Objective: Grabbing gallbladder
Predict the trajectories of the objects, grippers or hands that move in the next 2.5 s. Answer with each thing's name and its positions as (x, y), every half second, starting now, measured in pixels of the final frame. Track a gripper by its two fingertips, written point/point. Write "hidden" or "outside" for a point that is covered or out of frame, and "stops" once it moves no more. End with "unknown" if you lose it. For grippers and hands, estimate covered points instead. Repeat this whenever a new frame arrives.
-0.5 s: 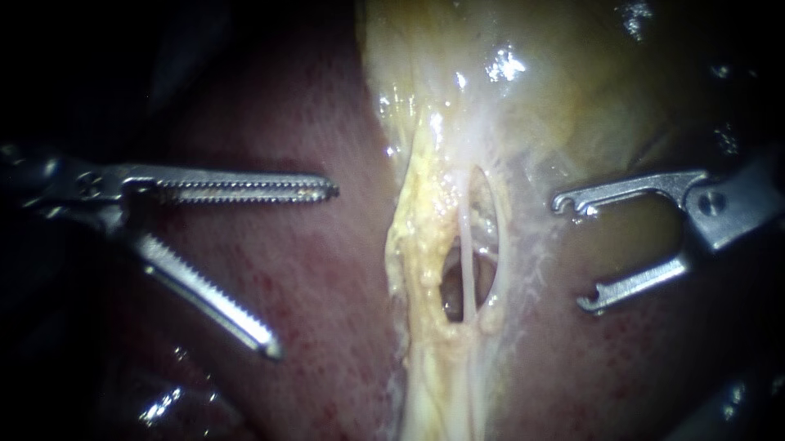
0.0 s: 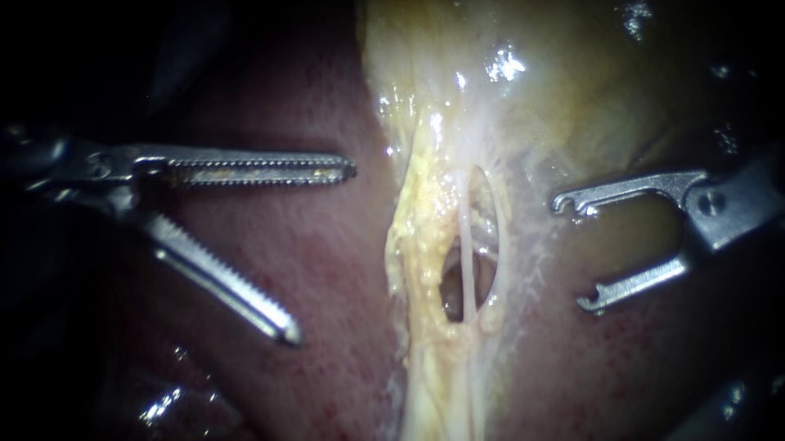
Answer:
left gripper: (355, 169)/(298, 341) (379, 158)/(365, 291) (410, 158)/(419, 247) (432, 177)/(437, 213) (427, 190)/(432, 195) (424, 190)/(429, 196)

